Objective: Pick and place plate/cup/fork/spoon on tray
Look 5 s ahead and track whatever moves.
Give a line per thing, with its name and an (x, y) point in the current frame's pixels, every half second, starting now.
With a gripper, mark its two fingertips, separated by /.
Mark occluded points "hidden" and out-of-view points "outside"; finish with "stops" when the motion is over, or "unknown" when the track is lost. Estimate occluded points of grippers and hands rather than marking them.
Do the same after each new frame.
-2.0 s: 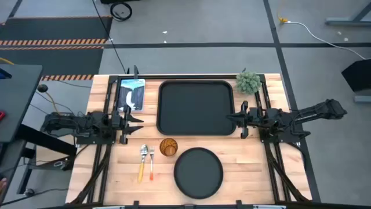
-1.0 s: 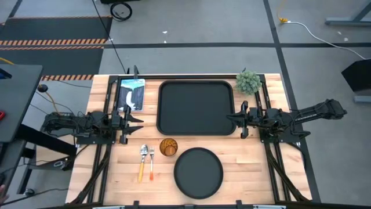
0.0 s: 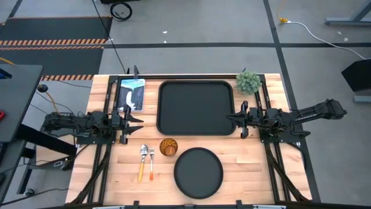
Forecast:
left gripper: (144, 127)/(144, 121) (144, 127)/(144, 121) (144, 127)/(144, 121) (143, 126)/(143, 120) (142, 123)/(142, 118) (143, 123)/(144, 119) (149, 131)/(153, 127) (156, 138)/(161, 136) (161, 143)/(167, 142) (163, 145)/(169, 142) (164, 143)/(169, 141)

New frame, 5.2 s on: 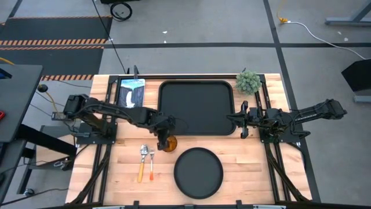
amber glass cup: (169, 143) (190, 115) (203, 94) (206, 90) (207, 91) (209, 92) stops
left gripper: (165, 143)/(169, 141) (186, 114)/(190, 113) (200, 93)/(203, 92) (203, 90)/(206, 89) (204, 91)/(207, 89) (205, 91)/(208, 90) (204, 91)/(209, 90) (204, 91)/(209, 89) (200, 89)/(206, 87) (197, 90)/(203, 87) (201, 95)/(206, 92)

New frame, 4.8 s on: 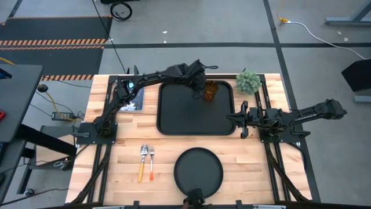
amber glass cup: (210, 91) (214, 91) (215, 90) (217, 90) (220, 89) stops
left gripper: (198, 93)/(204, 91) (204, 95)/(209, 92) (205, 93)/(210, 90) (208, 93)/(212, 90) (210, 92)/(214, 89) (209, 93)/(214, 91) (210, 94)/(214, 92) (203, 98)/(208, 96) (196, 102)/(202, 100) (189, 125)/(196, 123) (186, 146)/(194, 146)

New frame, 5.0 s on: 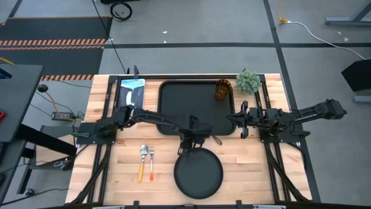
round black plate: (198, 173) (198, 173) (198, 173) (198, 173) (198, 173) (200, 170) (205, 153) (206, 122) (206, 111) stops
left gripper: (186, 146)/(194, 146) (184, 157)/(191, 156) (183, 156)/(190, 158) (186, 154)/(190, 158) (188, 152)/(191, 156) (191, 149)/(192, 152) (194, 133)/(196, 136) (192, 106)/(194, 108) (192, 97)/(194, 99) (190, 99)/(193, 101) (177, 115)/(182, 116)

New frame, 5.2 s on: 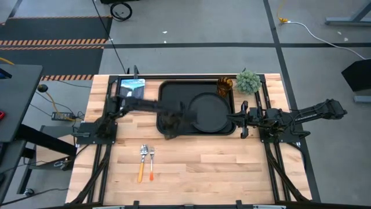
fork with orange handle: (152, 164) (152, 164) (152, 164) (152, 164) (152, 163) (152, 162) (152, 160) (161, 147) (178, 121) (179, 113) (182, 114)
left gripper: (169, 125)/(175, 125) (159, 134)/(166, 135) (150, 147)/(156, 148) (148, 160)/(154, 160) (149, 163)/(155, 164) (149, 162)/(154, 163) (150, 161)/(154, 162) (159, 149)/(162, 150) (176, 122)/(179, 123) (178, 114)/(180, 114) (180, 114)/(183, 114)

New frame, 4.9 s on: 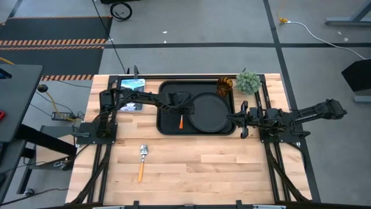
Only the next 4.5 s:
left gripper: (180, 114)/(183, 115) (179, 112)/(184, 113) (178, 110)/(183, 111) (168, 124)/(174, 125) (157, 142)/(164, 143) (147, 155)/(154, 156) (139, 158)/(145, 160) (138, 160)/(145, 161) (139, 162)/(146, 163) (140, 163)/(145, 163)

